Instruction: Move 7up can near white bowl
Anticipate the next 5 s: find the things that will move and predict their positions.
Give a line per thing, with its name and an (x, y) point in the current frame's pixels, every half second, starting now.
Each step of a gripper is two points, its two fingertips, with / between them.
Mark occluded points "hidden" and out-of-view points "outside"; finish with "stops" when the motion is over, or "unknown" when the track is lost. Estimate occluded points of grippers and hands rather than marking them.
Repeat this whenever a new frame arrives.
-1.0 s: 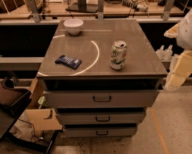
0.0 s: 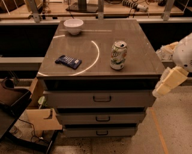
7up can: (119, 55) (119, 55) (119, 55) (119, 55) (119, 55) (119, 55) (119, 55) (117, 56) (115, 55) (114, 55) (113, 55)
robot gripper: (154, 94)/(161, 48) (143, 87)/(155, 45) (132, 80)/(148, 43) (123, 75)/(142, 41) (118, 74)/(139, 43) (114, 73)/(134, 43) (109, 71)/(129, 43) (109, 65)/(122, 47) (109, 60)/(118, 49) stops

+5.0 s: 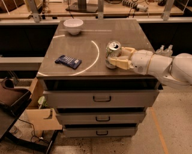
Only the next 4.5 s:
7up can: (113, 55) (111, 45) (109, 31) (95, 26) (88, 22) (86, 20) (89, 23) (92, 26) stops
robot gripper: (108, 59)/(116, 49) (106, 49)/(114, 40) (104, 35)/(112, 26) (91, 28)/(98, 21) (84, 24)/(91, 17) (82, 22)/(89, 15) (85, 24)/(91, 18) (87, 27)/(93, 21) stops

